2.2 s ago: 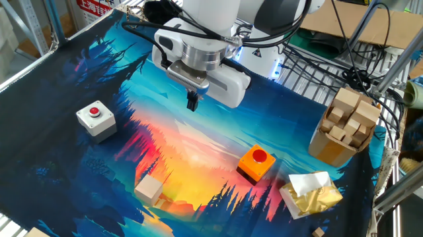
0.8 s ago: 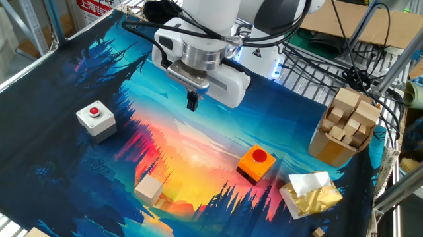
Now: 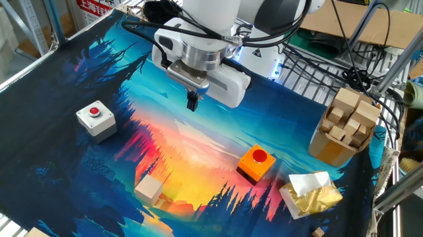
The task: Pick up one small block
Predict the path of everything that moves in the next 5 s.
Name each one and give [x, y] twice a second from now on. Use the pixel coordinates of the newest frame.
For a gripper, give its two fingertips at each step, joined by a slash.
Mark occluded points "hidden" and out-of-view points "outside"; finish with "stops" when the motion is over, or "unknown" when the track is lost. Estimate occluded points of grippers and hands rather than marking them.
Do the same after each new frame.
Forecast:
robot gripper: [191, 109]/[194, 111] [191, 109]/[194, 111] [191, 109]/[194, 111] [192, 109]/[194, 111] [190, 112]/[193, 113] [186, 119]/[189, 121] [182, 128]/[185, 129] [179, 133]/[182, 134] [176, 137]/[179, 139] stops

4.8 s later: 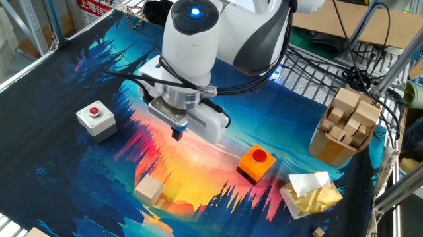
robot gripper: [175, 139]/[178, 140] [176, 138]/[179, 140] [177, 138]/[179, 139] [174, 141]/[177, 142] [167, 149]/[170, 151] [164, 156]/[167, 158] [159, 163]/[165, 167] [155, 165]/[165, 172] [151, 168]/[165, 176] [147, 170]/[165, 181] [143, 172]/[165, 186]

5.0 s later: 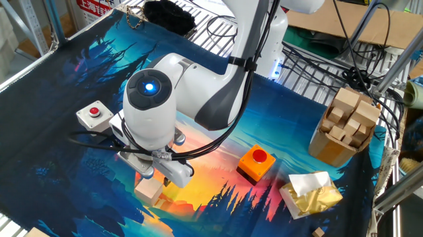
small wooden block: [149, 190] [149, 190] [149, 190] [149, 190] [149, 190] [149, 190] [149, 190] [149, 190] [149, 190] [149, 190] [157, 183]
robot gripper: [143, 172]/[165, 186] [143, 174]/[165, 188] [141, 183]/[162, 196] [141, 184]/[162, 197] [141, 185]/[163, 198] [141, 186]/[163, 199] [141, 186]/[163, 199] [142, 186]/[162, 198] [142, 186]/[161, 197] [142, 186]/[159, 196] [150, 178]/[167, 188]

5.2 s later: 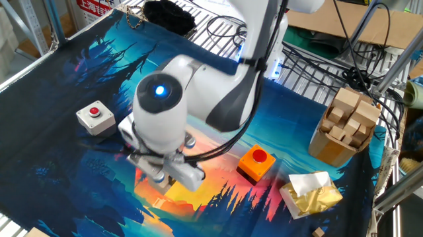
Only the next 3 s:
small wooden block: [161, 180] [175, 165] [182, 162] [189, 160] [194, 159] stops
robot gripper: [153, 174]/[171, 185] [168, 159]/[186, 169] [174, 156]/[192, 167] [181, 154]/[199, 164] [186, 153]/[205, 163] [187, 155]/[206, 166] [187, 158]/[208, 170]

